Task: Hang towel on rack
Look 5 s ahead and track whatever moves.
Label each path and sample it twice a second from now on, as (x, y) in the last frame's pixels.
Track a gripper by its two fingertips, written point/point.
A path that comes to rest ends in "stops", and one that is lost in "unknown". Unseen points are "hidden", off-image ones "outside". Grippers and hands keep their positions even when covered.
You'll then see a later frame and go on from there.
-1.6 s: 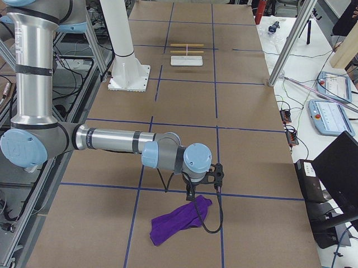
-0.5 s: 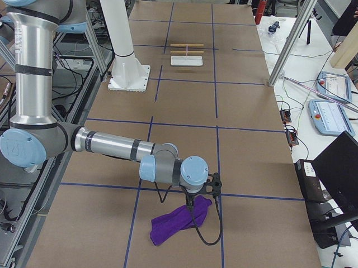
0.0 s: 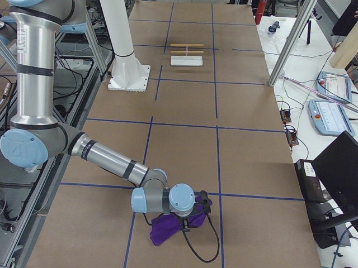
purple towel: (179, 220) (179, 220) (179, 220) (181, 218) (183, 216) (197, 183) (212, 146) (227, 110) (223, 80) (211, 61) (206, 55)
robot's left gripper: outside outside outside outside outside outside outside outside/(212, 2) (224, 6)/(222, 8) (222, 25)/(224, 25) (214, 38)/(220, 35)
robot's right gripper: (182, 204)/(186, 224) (178, 208)/(184, 227) (174, 210)/(180, 229) (175, 213)/(179, 226) (180, 214)/(181, 216) (199, 191)/(200, 193) (222, 143)/(223, 145) (231, 99)/(232, 100) (224, 72)/(225, 73) (212, 56)/(213, 57) (204, 50)/(204, 51)

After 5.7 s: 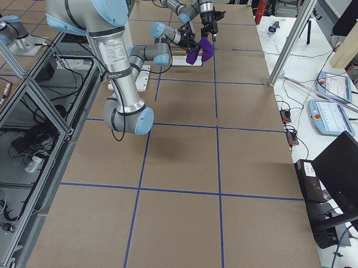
purple towel: (201, 51) (201, 50) (201, 50) (201, 51) (202, 54) (203, 54) (204, 54) (206, 55) (204, 54) (197, 52) (191, 50)
robot's left gripper: (207, 46)/(214, 43) (205, 48)/(212, 45) (207, 49)/(210, 48) (209, 48)/(209, 48) (209, 48)/(209, 48) (210, 47)/(210, 46) (214, 44)/(215, 44) (218, 41)/(218, 41) (208, 45)/(209, 45) (202, 42)/(202, 42) (198, 39)/(199, 39)
robot's right gripper: (200, 46)/(200, 47) (199, 45)/(200, 46) (199, 45)/(199, 46) (197, 45)/(198, 46) (193, 41)/(195, 49) (187, 44)/(190, 56) (179, 56)/(181, 67) (179, 69)/(183, 77) (188, 80)/(193, 90) (193, 95)/(199, 107) (196, 101)/(200, 114)

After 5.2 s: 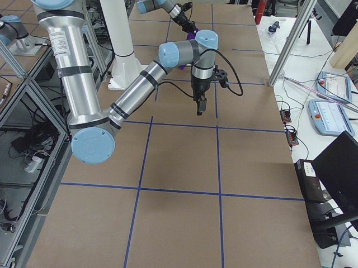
robot's left gripper: (197, 37)/(198, 37) (195, 35)/(196, 35) (194, 35)/(194, 35) (191, 37)/(192, 37) (189, 37)/(191, 38) (187, 33)/(193, 36) (197, 23)/(201, 27) (208, 12)/(208, 18) (213, 1)/(211, 8) outside outside
robot's right gripper: (196, 102)/(200, 115) (196, 105)/(199, 118) (197, 107)/(199, 120) (198, 106)/(201, 120) (198, 106)/(201, 120) (198, 106)/(201, 120) (196, 113)/(198, 128) (201, 141)/(205, 159) (200, 153)/(202, 172) (198, 156)/(199, 175) (196, 157)/(197, 176)

